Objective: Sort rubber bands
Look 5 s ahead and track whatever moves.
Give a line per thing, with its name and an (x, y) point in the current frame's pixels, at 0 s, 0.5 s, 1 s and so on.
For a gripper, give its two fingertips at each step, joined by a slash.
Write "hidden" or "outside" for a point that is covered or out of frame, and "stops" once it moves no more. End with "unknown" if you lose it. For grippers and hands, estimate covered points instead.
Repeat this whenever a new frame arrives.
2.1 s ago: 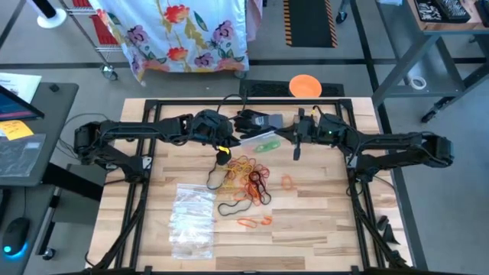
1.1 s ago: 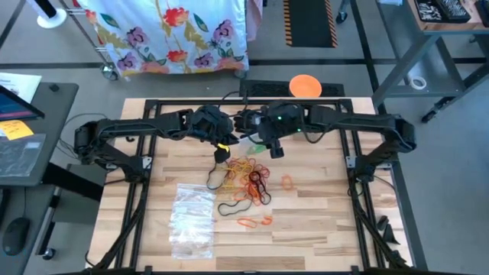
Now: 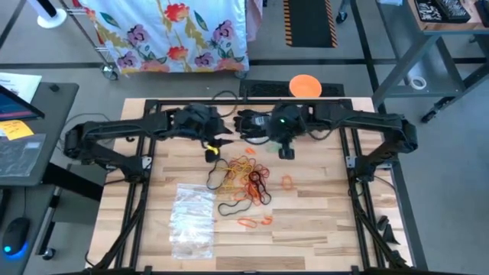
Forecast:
clear zip bag with green rubber bands: (272, 142) (311, 188) (317, 190) (316, 181) (314, 172) (313, 172) (312, 175) (313, 179) stops
robot's left gripper: (233, 134)/(233, 142) (225, 145)/(225, 153) (229, 145)/(229, 153) (229, 143)/(229, 151) (230, 142)/(230, 150) stops
robot's right gripper: (272, 139)/(272, 139) (314, 183)/(314, 183) (317, 180)/(317, 180) (312, 163)/(312, 163) (312, 161)/(312, 161) (309, 160)/(309, 160) (315, 181)/(315, 181) (320, 185)/(320, 185) (312, 176)/(312, 176) stops

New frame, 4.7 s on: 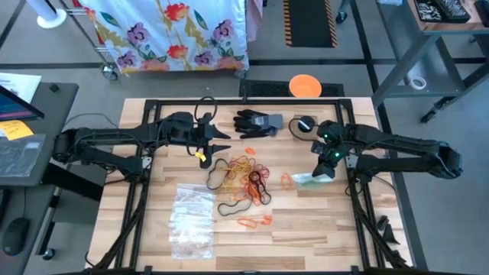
clear zip bag with green rubber bands: (313, 180) (317, 176) (320, 189) (318, 177) (316, 170) stops
empty clear zip bag: (195, 200) (195, 200) (195, 200) (195, 200) (195, 200) (195, 200) (195, 200) (195, 200) (195, 201) (205, 194) (216, 183)
black rubber band: (218, 174) (218, 174) (218, 174) (218, 174) (218, 174) (218, 174) (218, 174) (218, 174) (218, 174) (221, 175) (228, 182)
robot's left gripper: (231, 139)/(231, 147) (231, 139)/(231, 147) (231, 139)/(231, 147) (231, 139)/(231, 147) (231, 139)/(231, 147) (218, 154)/(218, 161) (192, 175)/(194, 182) (191, 178)/(193, 184) (190, 182)/(191, 188) (196, 172)/(196, 173) (206, 164)/(206, 164)
robot's right gripper: (312, 176)/(312, 176) (316, 171)/(316, 171) (319, 179)/(319, 179) (315, 162)/(315, 161) (317, 155)/(320, 151) (301, 149)/(304, 143) (268, 172)/(267, 164) (257, 179)/(257, 171) (258, 178)/(257, 170) (256, 176)/(255, 169) (247, 163)/(247, 155)

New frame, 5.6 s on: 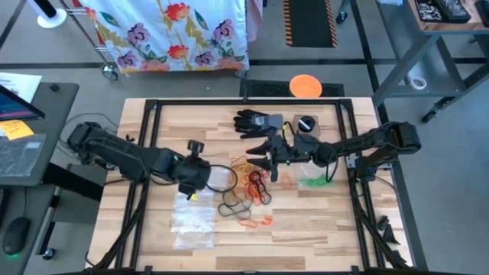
empty clear zip bag: (215, 183) (221, 180) (234, 175) (239, 177) (243, 178) (246, 179) (248, 180) (248, 180) (248, 180) (248, 184) (247, 186)
robot's left gripper: (204, 165)/(204, 165) (218, 166)/(218, 166) (231, 160)/(231, 160) (237, 165)/(237, 165) (241, 164)/(241, 164) (244, 166)/(244, 166) (244, 165)/(244, 166) (244, 166)/(244, 166) (244, 167)/(244, 167) (240, 171)/(240, 171) (236, 175)/(236, 175)
robot's right gripper: (247, 160)/(247, 152) (245, 153)/(248, 146) (247, 161)/(250, 154) (246, 167)/(248, 159) (246, 167)/(248, 159) (246, 166)/(248, 158) (245, 167)/(248, 159) (247, 168)/(249, 160) (246, 167)/(246, 167) (251, 156)/(251, 156) (251, 156)/(251, 156)

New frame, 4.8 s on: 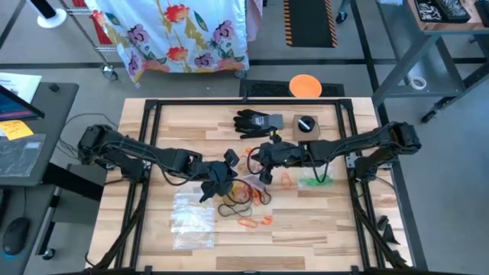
empty clear zip bag: (249, 187) (244, 185) (245, 184) (246, 183) (245, 183) (244, 180) (241, 166) (246, 147) (252, 137) stops
robot's left gripper: (236, 176)/(236, 176) (237, 173)/(237, 173) (236, 173)/(236, 173) (237, 174)/(237, 174) (237, 175)/(237, 175) (233, 179)/(233, 179) (226, 177)/(226, 177) (236, 167)/(236, 168) (226, 137)/(229, 143) (226, 138)/(229, 142) (239, 136)/(241, 140)
robot's right gripper: (252, 157)/(252, 157) (247, 158)/(248, 151) (237, 170)/(238, 158) (237, 167)/(238, 157) (234, 175)/(234, 168) (235, 165)/(235, 164) (241, 149)/(241, 149) (245, 144)/(245, 144) (253, 139)/(253, 139) (245, 137)/(245, 137) (243, 136)/(243, 136)

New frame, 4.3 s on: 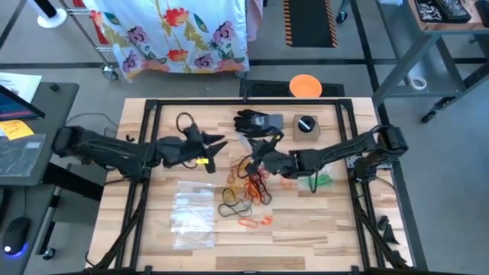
empty clear zip bag: (251, 138) (250, 135) (248, 133) (248, 132) (249, 129) (248, 132) (247, 136) (246, 140) (246, 144) (254, 150) (269, 147)
robot's left gripper: (225, 138)/(227, 143) (238, 139)/(240, 144) (238, 133)/(240, 136) (239, 137)/(239, 137) (246, 141)/(246, 141) (245, 144)/(246, 144) (244, 144)/(244, 144) (242, 147)/(242, 147) (240, 148)/(240, 148) (243, 142)/(244, 144) (244, 146)/(245, 153)
robot's right gripper: (248, 139)/(248, 139) (243, 135)/(243, 135) (242, 137)/(242, 137) (242, 134)/(242, 133) (241, 137)/(246, 128) (245, 140)/(248, 134) (243, 139)/(245, 133) (242, 142)/(243, 138) (246, 140)/(246, 140) (250, 140)/(250, 140) (263, 134)/(263, 134)

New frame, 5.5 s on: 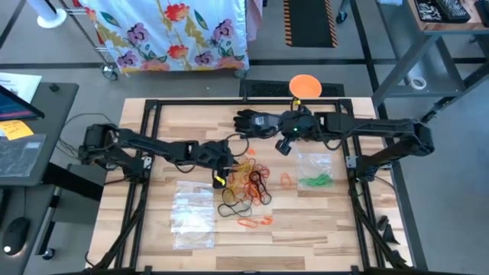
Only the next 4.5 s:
empty clear zip bag: (271, 132) (270, 130) (269, 128) (268, 128) (268, 131) (268, 141) (267, 150) (266, 153) (266, 146) (264, 144)
small orange rubber band: (250, 150) (250, 150) (250, 150) (250, 150) hidden hidden (258, 151) (258, 147) (256, 143) (246, 139)
robot's left gripper: (239, 165)/(238, 172) (238, 158)/(238, 164) (245, 148)/(245, 154) (252, 150)/(251, 155) (249, 152)/(249, 152) (254, 149)/(254, 149) (258, 151)/(258, 151) (257, 146)/(257, 146) (255, 142)/(255, 142) (245, 136)/(245, 136)
robot's right gripper: (280, 129)/(280, 129) (277, 134)/(277, 134) (278, 132)/(278, 132) (277, 133)/(277, 133) (278, 133)/(278, 133) (267, 135)/(267, 135) (253, 141)/(253, 141) (251, 143)/(251, 143) (250, 137)/(250, 137) (252, 130)/(252, 130)

